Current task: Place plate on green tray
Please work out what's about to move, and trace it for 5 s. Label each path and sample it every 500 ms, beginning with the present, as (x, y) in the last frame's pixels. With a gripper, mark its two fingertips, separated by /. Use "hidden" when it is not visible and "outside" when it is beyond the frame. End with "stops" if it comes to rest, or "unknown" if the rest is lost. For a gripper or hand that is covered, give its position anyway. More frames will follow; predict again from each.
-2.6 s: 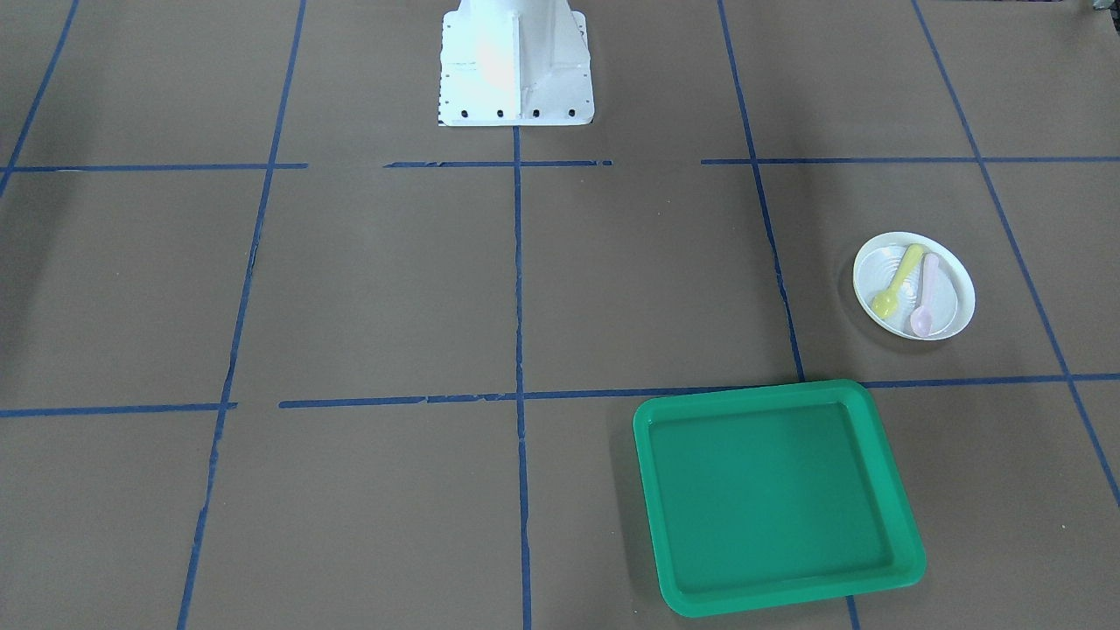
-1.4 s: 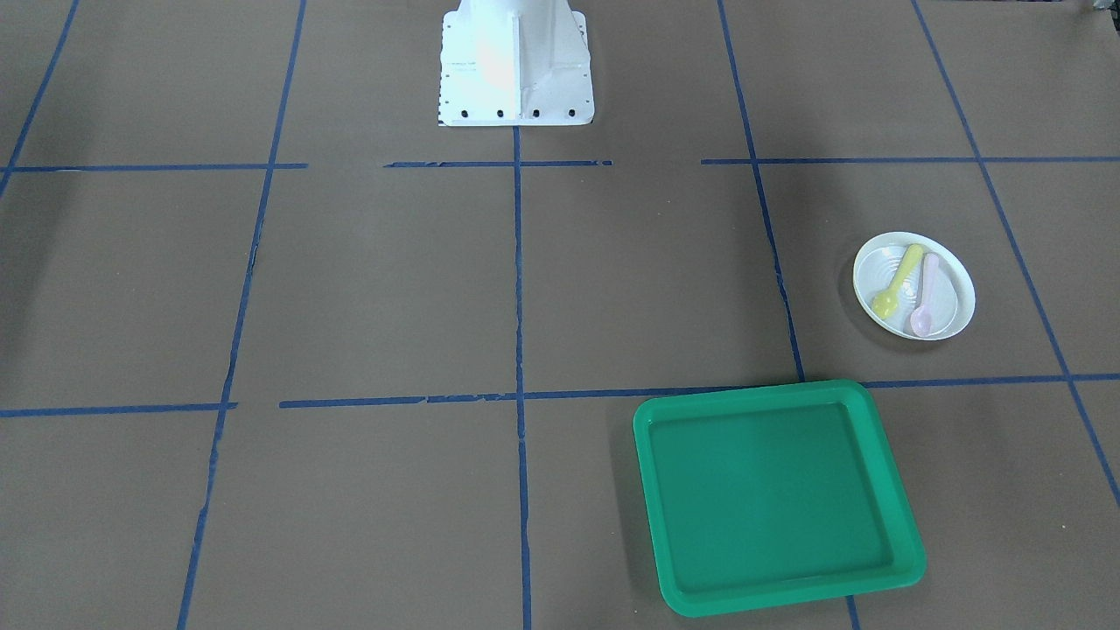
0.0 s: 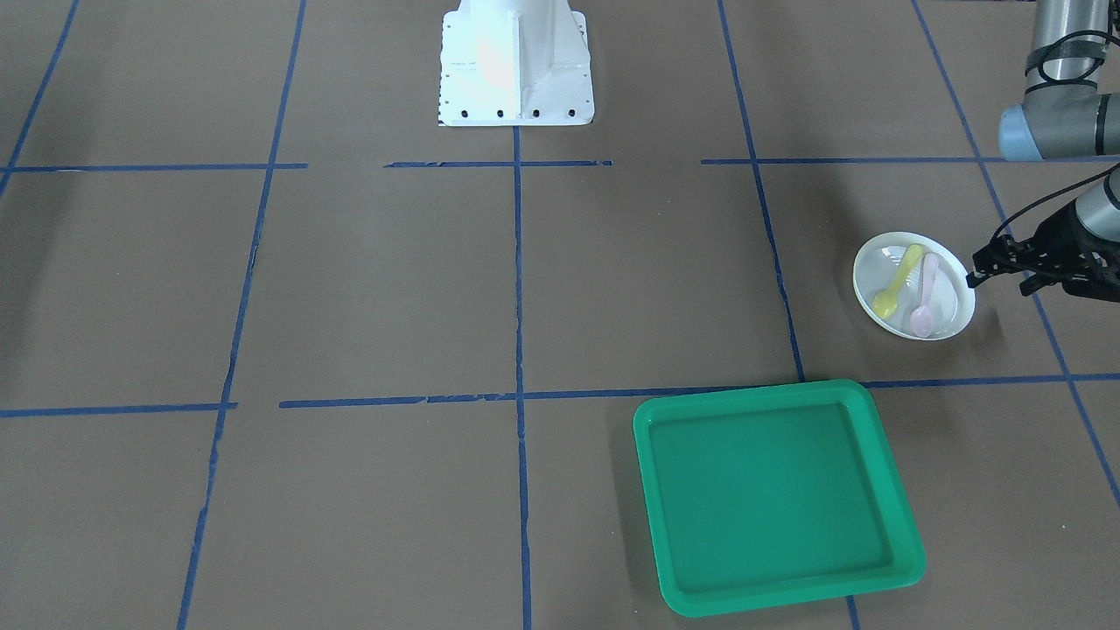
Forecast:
white plate: (913, 285) (912, 285) (911, 285) (909, 280) (905, 243) (889, 298) (874, 352) (840, 416) (798, 485) (785, 487) (772, 489)
yellow plastic spoon: (898, 282) (897, 282) (895, 282) (893, 277) (885, 240) (869, 297) (853, 355) (821, 421) (782, 492) (771, 493) (759, 495)
pink plastic spoon: (926, 296) (925, 296) (923, 296) (922, 291) (917, 256) (905, 307) (892, 358) (859, 418) (817, 481) (803, 484) (790, 487)
robot's left gripper: (1019, 292)/(968, 284) (996, 299)/(949, 290) (976, 300)/(950, 294) (958, 290)/(957, 290) (957, 256)/(956, 255) (966, 262)/(966, 262) (940, 333)/(939, 334) (879, 389)/(878, 389) (839, 440)/(838, 441) (825, 449)/(824, 449) (818, 436)/(807, 447)

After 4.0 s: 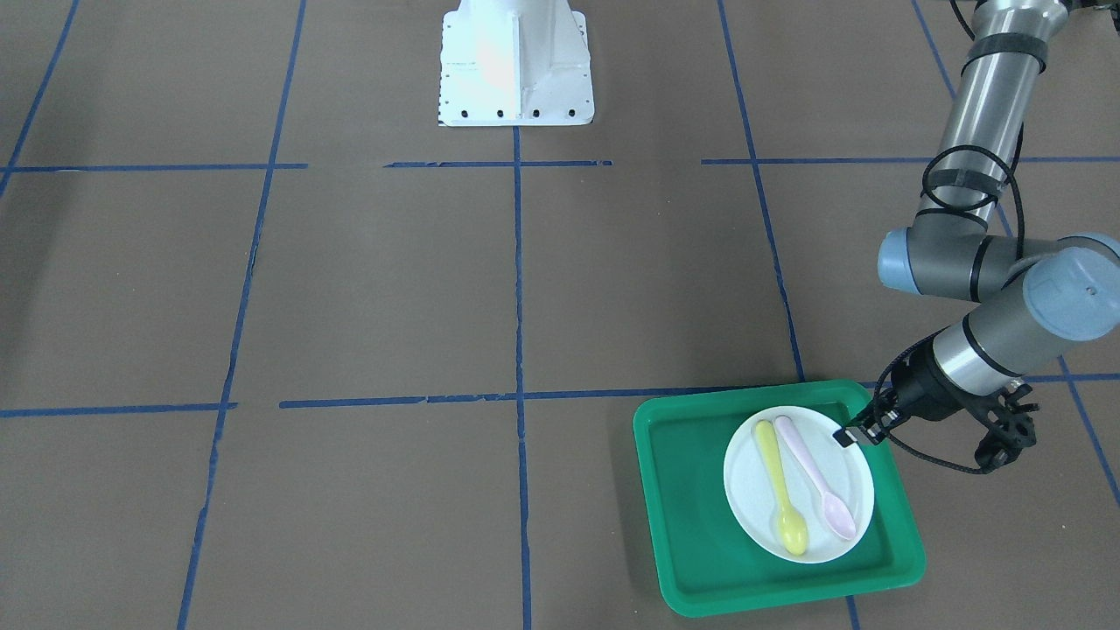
white plate: (798, 485) (785, 487) (772, 489) stops
yellow plastic spoon: (782, 492) (771, 493) (759, 495) stops
pink plastic spoon: (817, 481) (803, 484) (790, 487) stops
robot's left gripper: (839, 440)/(838, 441) (825, 449)/(824, 449) (818, 436)/(807, 447) (839, 423)/(811, 453) (871, 384)/(836, 407) (943, 333)/(889, 340) (1071, 307)/(995, 295) outside/(1097, 261) outside outside outside

